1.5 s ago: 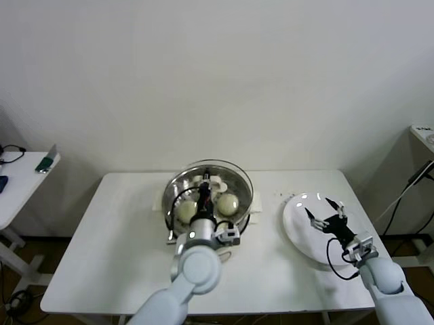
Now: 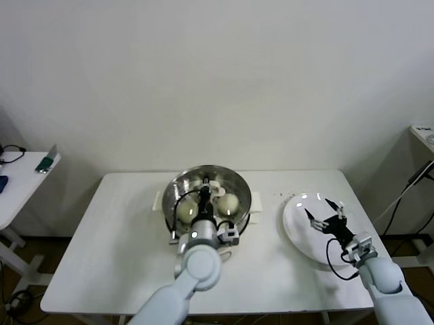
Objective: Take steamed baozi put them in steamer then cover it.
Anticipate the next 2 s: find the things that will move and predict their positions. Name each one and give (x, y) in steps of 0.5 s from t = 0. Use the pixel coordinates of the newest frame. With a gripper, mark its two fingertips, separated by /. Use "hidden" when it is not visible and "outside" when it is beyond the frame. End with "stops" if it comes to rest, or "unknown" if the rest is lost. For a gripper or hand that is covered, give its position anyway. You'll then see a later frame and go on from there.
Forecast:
robot's left gripper: (206, 174)/(207, 175) (205, 174)/(205, 178) (195, 172)/(198, 188) (160, 176)/(175, 196) (95, 200)/(126, 209)

